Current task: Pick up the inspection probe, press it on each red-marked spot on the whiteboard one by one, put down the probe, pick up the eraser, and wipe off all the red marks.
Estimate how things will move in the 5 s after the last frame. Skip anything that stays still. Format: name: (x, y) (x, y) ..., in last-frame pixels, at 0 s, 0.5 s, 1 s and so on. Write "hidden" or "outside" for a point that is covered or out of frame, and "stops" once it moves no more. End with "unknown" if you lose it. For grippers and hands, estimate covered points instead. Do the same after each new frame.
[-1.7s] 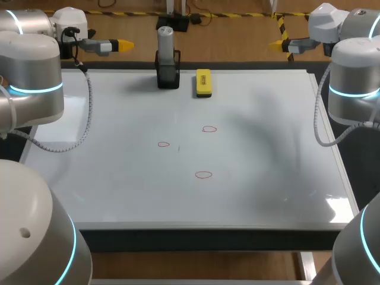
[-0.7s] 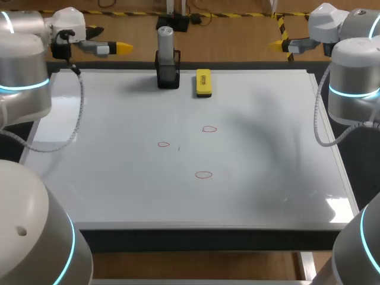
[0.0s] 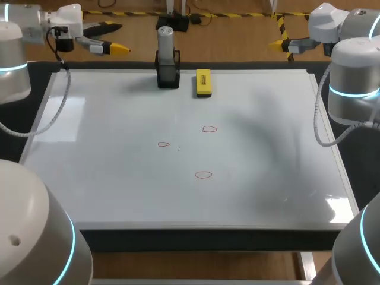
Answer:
gray cylindrical inspection probe: (167, 56) (167, 56) (167, 56) (167, 56) (167, 56) (167, 56) (166, 55) (166, 47) (166, 38) (166, 28) (149, 29)
robot's left gripper: (125, 36) (139, 38) (151, 39) (160, 39) (170, 39) (173, 38) (171, 39) (171, 33) (171, 25) (172, 12) (158, 6)

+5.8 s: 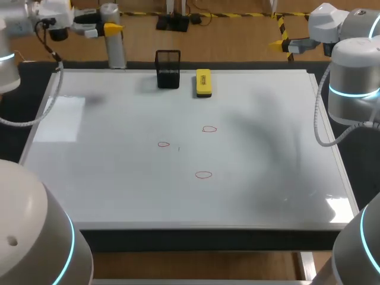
gray cylindrical inspection probe: (113, 36) (102, 48) (99, 52) stops
robot's left gripper: (117, 20) (105, 32) (101, 35) stops
robot's right gripper: (288, 32) (288, 32) (288, 32) (282, 33) (255, 48) (240, 56) (234, 60) (233, 59) (226, 71) (217, 77) (213, 82)

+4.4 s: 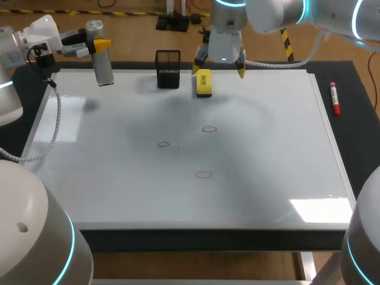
gray cylindrical inspection probe: (100, 53) (100, 53) (100, 53) (100, 53) (100, 53) (100, 53) (100, 53) (100, 53) (100, 53) (103, 54) (108, 56)
yellow whiteboard eraser: (204, 83) (204, 83) (204, 83) (204, 83) (204, 83) (208, 82) (223, 83) (247, 88) (267, 95) (274, 98) (275, 98)
robot's right gripper: (218, 76) (214, 81) (211, 84) (209, 84) (209, 83) (209, 82) (223, 82) (248, 87) (270, 96) (276, 98) (276, 98)

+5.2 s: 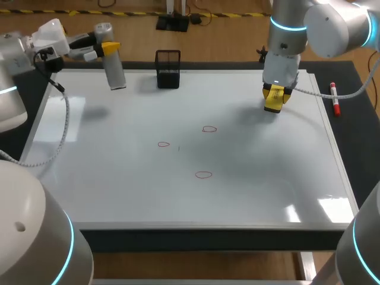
gray cylindrical inspection probe: (110, 56) (126, 72) (142, 87) (153, 99) (156, 107) (157, 112) (157, 116) (158, 116) (156, 111) (151, 100) (129, 82)
robot's left gripper: (112, 38) (136, 54) (152, 72) (157, 84) (160, 92) (162, 96) (161, 101) (163, 102) (163, 101) (155, 85) (131, 60)

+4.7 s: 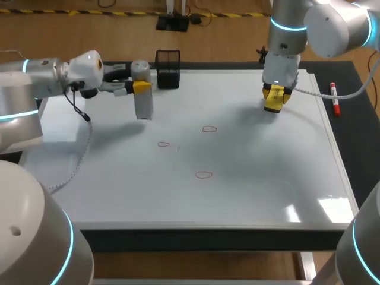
gray cylindrical inspection probe: (142, 90) (120, 76) (106, 70) (102, 69) stops
yellow whiteboard eraser: (275, 99) (275, 99) (275, 99) (257, 103) (220, 112) (186, 125) (168, 130) (155, 135) (153, 139) (154, 141) (163, 138)
robot's left gripper: (146, 74) (122, 57) (104, 52) stops
robot's right gripper: (276, 98) (276, 98) (276, 98) (261, 102) (220, 110) (188, 123) (165, 128) (156, 132) (153, 138) (156, 140) (165, 137)

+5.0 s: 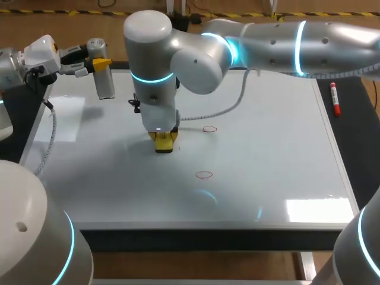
gray cylindrical inspection probe: (102, 69) (102, 69) (102, 69) (102, 69) (102, 69) (102, 69) (113, 72) (142, 80) (172, 89) (196, 95) (207, 98)
yellow whiteboard eraser: (163, 138) (180, 127) (196, 115) (228, 106) (262, 102) (273, 100) stops
robot's left gripper: (103, 52) (103, 52) (103, 52) (103, 52) (103, 52) (103, 52) (109, 55) (145, 63) (177, 72) (203, 79) (214, 82)
robot's right gripper: (165, 137) (174, 136) (187, 117) (229, 104) (267, 102) (276, 100) stops

